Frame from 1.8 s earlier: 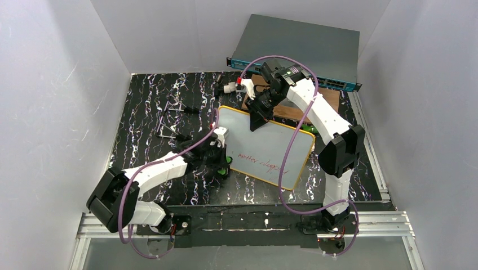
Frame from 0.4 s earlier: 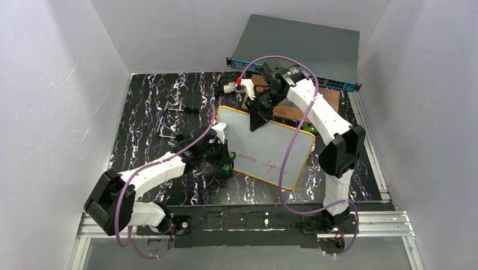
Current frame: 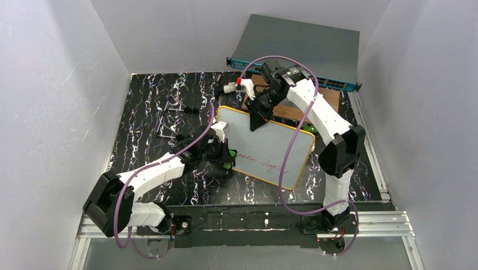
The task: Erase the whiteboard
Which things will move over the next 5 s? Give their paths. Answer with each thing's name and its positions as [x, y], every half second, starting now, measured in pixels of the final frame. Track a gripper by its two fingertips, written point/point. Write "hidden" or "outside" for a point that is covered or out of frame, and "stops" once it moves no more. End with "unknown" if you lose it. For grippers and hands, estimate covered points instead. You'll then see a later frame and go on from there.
green and black eraser: [229, 160] [226, 170] [233, 160] [235, 164] [237, 169] [235, 164] [230, 166] [234, 168] [233, 169] hidden hidden
robot's left gripper: [230, 158]/[232, 158] [226, 168]/[228, 169] [235, 157]/[236, 157] [238, 168]/[239, 169] [235, 165]/[237, 166] [234, 160]/[236, 161] [226, 163]/[228, 164] [238, 162]/[240, 163] [235, 158]/[236, 159] [238, 161]/[239, 162] [238, 162]/[239, 163]

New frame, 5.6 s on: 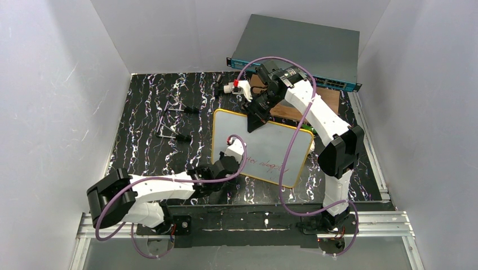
robot's left gripper: [236, 161]/[237, 162] [243, 166]/[245, 167] [233, 158]/[235, 158] [245, 166]/[247, 167] [237, 160]/[239, 161] [248, 153]/[250, 154] [243, 164]/[244, 166] [243, 166]/[245, 167] [245, 158]/[247, 159] [242, 174]/[243, 175] [248, 169]/[250, 171]

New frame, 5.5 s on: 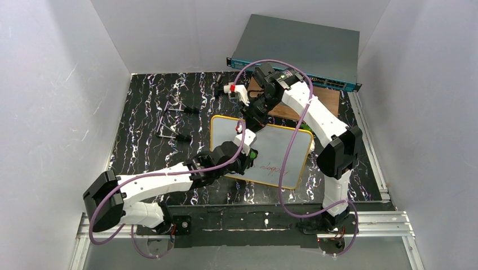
yellow-framed whiteboard: [258, 152] [258, 152] [258, 152] [258, 152] [258, 152] [259, 145] [259, 143] stops
green and black eraser: [249, 160] [251, 171] [253, 172] [253, 170] [248, 177] [247, 162] hidden hidden hidden hidden hidden
robot's left gripper: [249, 157]/[250, 158] [244, 179]/[245, 180] [256, 165]/[257, 167] [246, 175]/[247, 176] [249, 171]/[250, 172] [244, 157]/[246, 158] [241, 160]/[243, 161] [246, 163]/[247, 164] [246, 157]/[248, 158] [246, 154]/[248, 155] [240, 143]/[241, 145]
robot's right gripper: [247, 135]/[247, 135] [247, 136]/[247, 135] [247, 136]/[247, 135] [247, 136]/[247, 135] [247, 136]/[247, 135] [248, 126]/[248, 125] [248, 122]/[248, 122] stops

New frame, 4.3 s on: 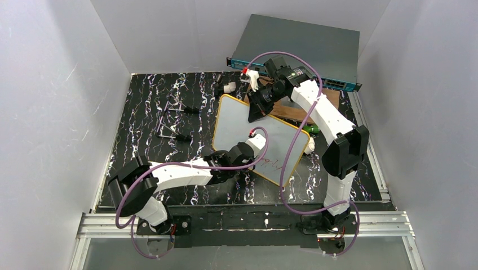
yellow-framed whiteboard: [258, 140] [259, 140] [259, 144] [260, 148] [259, 147] [258, 146] [256, 145] [255, 148] stops
robot's left gripper: [246, 155]/[248, 156] [244, 149]/[245, 150] [241, 151]/[243, 152] [248, 158]/[249, 159] [245, 155]/[247, 156] [249, 166]/[250, 168] [257, 168]/[258, 170] [243, 155]/[245, 156] [249, 162]/[250, 164] [246, 162]/[247, 163] [257, 169]/[259, 170]

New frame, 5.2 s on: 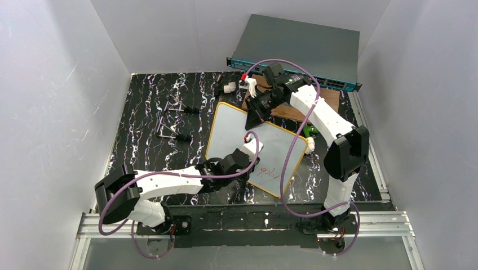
robot's left gripper: [250, 162]/[252, 164] [256, 166]/[257, 168] [254, 168]/[255, 170] [251, 171]/[252, 173] [256, 172]/[257, 174] [253, 172]/[255, 174] [254, 180]/[255, 182] [254, 168]/[256, 170] [257, 180]/[258, 182] [255, 177]/[256, 179] [254, 181]/[255, 184]

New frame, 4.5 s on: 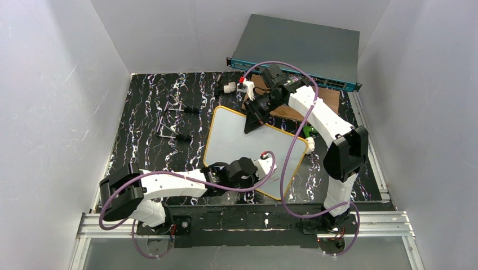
robot's left gripper: [256, 174]/[257, 176] [255, 181]/[256, 183] [248, 187]/[249, 189] [252, 185]/[252, 188] [254, 180]/[255, 182] [250, 185]/[251, 187] [263, 172]/[264, 174] [255, 187]/[256, 189] [266, 172]/[266, 174] [258, 189]/[258, 192] [264, 172]/[264, 175]

